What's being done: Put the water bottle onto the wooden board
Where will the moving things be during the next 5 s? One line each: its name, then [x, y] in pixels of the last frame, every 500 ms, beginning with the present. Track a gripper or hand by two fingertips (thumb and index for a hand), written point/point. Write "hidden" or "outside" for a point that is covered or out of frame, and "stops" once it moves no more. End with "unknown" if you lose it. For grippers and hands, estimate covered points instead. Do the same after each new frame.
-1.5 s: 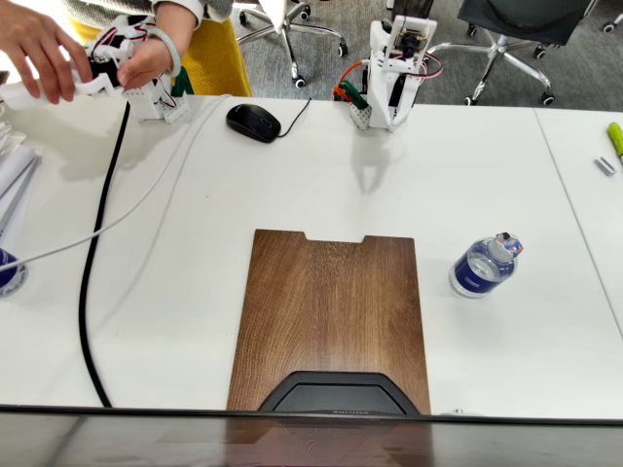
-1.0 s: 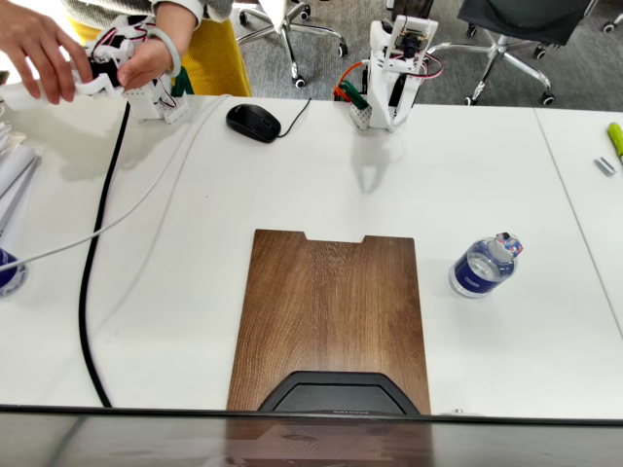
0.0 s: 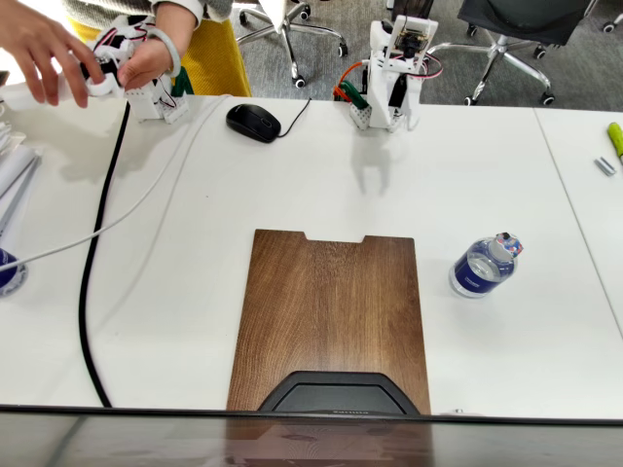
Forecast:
hand on the left: [74, 70]/[100, 82] [69, 76]/[92, 90] [65, 82]/[85, 99] [60, 88]/[77, 108] [70, 91]/[87, 117] [98, 105]/[124, 151] [105, 115]/[134, 160] [105, 139]/[132, 186] [110, 154]/[134, 201] [116, 168]/[136, 212] [123, 180]/[138, 222]
hand on the right: [121, 83]/[126, 90] [115, 67]/[121, 87] [109, 52]/[117, 85] [103, 37]/[112, 83] [105, 38]/[101, 99] [124, 72]/[136, 107] [131, 81]/[146, 119] [134, 107]/[146, 141] [140, 122]/[152, 157] [147, 132]/[160, 168] [155, 140]/[169, 178]
gripper: [392, 126]/[409, 128] [391, 117]/[471, 125] [392, 114]/[475, 122] [393, 119]/[476, 122] [432, 119]/[524, 108] [451, 165]/[535, 148] [464, 176]/[547, 156] [466, 203]/[549, 185] [461, 219]/[545, 204] [469, 227]/[554, 210] [485, 236]/[570, 217]

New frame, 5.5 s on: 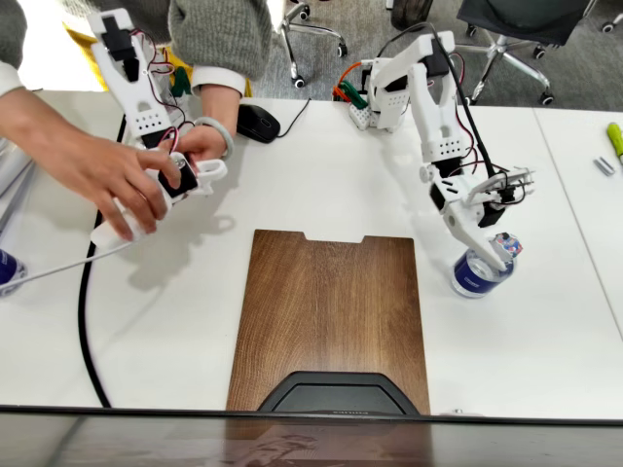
water bottle with blue label: [484, 267] [484, 267] [484, 267] [484, 267] [483, 267] [481, 268] [481, 261] [466, 238] [424, 226] [390, 235] [375, 251]
hand on the left: [141, 163]/[177, 187] [156, 159]/[199, 197] [161, 159]/[206, 179] [163, 161]/[208, 176] [159, 169]/[196, 198] [156, 174]/[187, 214] [144, 146]/[173, 189] [106, 110]/[131, 155] [53, 120]/[76, 161] [13, 140]/[34, 173] [0, 161]/[21, 185]
hand on the right: [161, 147]/[180, 177] [159, 149]/[179, 180] [162, 146]/[183, 177] [163, 145]/[187, 177] [162, 147]/[190, 181] [161, 146]/[192, 181] [149, 121]/[179, 160] [119, 84]/[146, 132] [88, 87]/[108, 142] [66, 105]/[74, 164] [49, 122]/[54, 181]
gripper: [502, 247]/[585, 224] [498, 250]/[581, 228] [504, 249]/[587, 225] [504, 249]/[588, 225] [518, 265]/[575, 249] [517, 271]/[534, 266] [520, 269]/[537, 264] [511, 221]/[529, 217] [442, 220]/[460, 220] [385, 219]/[404, 222] [372, 240]/[391, 241]

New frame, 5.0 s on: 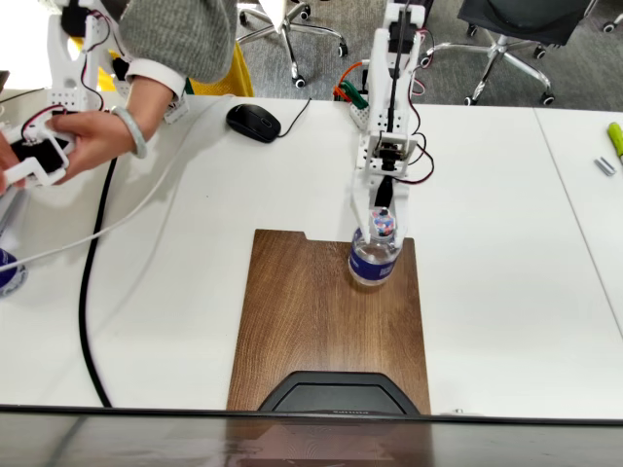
water bottle with blue label: [375, 251] [363, 268] [366, 275] stops
hand on the left: [0, 161]/[21, 185] [1, 184]/[24, 212] [7, 200]/[35, 223] [16, 200]/[47, 216] [26, 200]/[59, 209] [31, 192]/[72, 196] [23, 155]/[54, 175] [24, 107]/[46, 125] [44, 84]/[69, 100] [60, 64]/[88, 78] [60, 54]/[88, 66]
hand on the right: [49, 122]/[54, 181] [50, 147]/[55, 205] [55, 158]/[61, 214] [56, 157]/[63, 213] [57, 155]/[65, 213] [56, 152]/[61, 212] [51, 136]/[41, 200] [55, 90]/[46, 157] [76, 71]/[69, 135] [94, 54]/[87, 115] [98, 45]/[86, 102]
gripper: [372, 240]/[391, 241] [355, 262]/[373, 264] [358, 273]/[376, 274] [358, 278]/[376, 280] [359, 277]/[379, 279] [363, 258]/[455, 267] [363, 253]/[456, 264] [364, 201]/[457, 211] [376, 145]/[465, 154] [379, 129]/[463, 139] [382, 114]/[466, 122]

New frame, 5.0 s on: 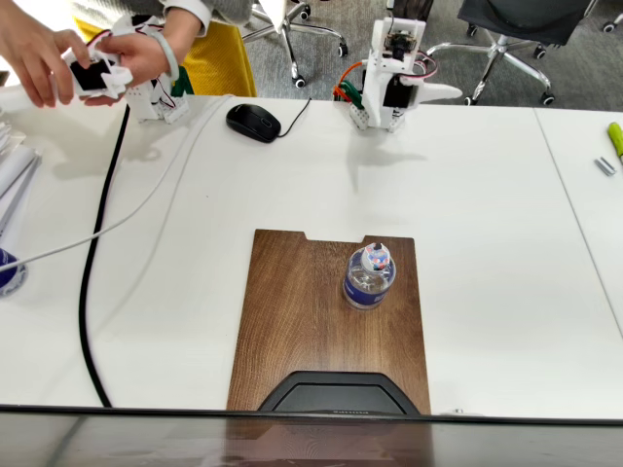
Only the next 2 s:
hand on the left: [60, 54]/[88, 66] [62, 47]/[99, 61] [63, 40]/[111, 55] [60, 30]/[111, 48] [41, 12]/[61, 34]
hand on the right: [98, 45]/[86, 102] [97, 36]/[89, 94] [96, 27]/[92, 86] [96, 18]/[93, 73] [102, 5]/[84, 38]
gripper: [382, 114]/[466, 122] [389, 87]/[472, 109] [395, 97]/[483, 99] [394, 93]/[477, 109] [409, 63]/[503, 55]

